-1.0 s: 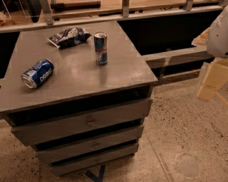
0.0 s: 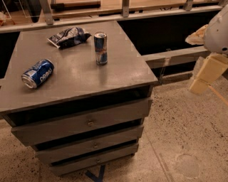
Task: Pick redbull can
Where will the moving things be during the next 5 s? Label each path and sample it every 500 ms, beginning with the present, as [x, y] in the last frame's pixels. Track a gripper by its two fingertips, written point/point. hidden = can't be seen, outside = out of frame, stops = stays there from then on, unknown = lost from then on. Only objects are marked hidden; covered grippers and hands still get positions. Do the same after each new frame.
robot gripper: [191, 94]/[186, 41] [164, 76]/[167, 29] [142, 63]/[152, 25] [127, 58]/[144, 30] [119, 55]/[139, 30] [116, 55]/[135, 30] [114, 58]/[132, 33] [111, 61]/[127, 35] [108, 62]/[122, 36] [101, 61]/[112, 38] [97, 55]/[103, 41]

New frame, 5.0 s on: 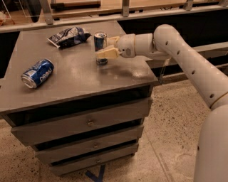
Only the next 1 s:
Red Bull can: [101, 48] [99, 43] [97, 28]
robot gripper: [97, 55]/[103, 41] [94, 48]/[98, 37] [91, 33]/[96, 22]

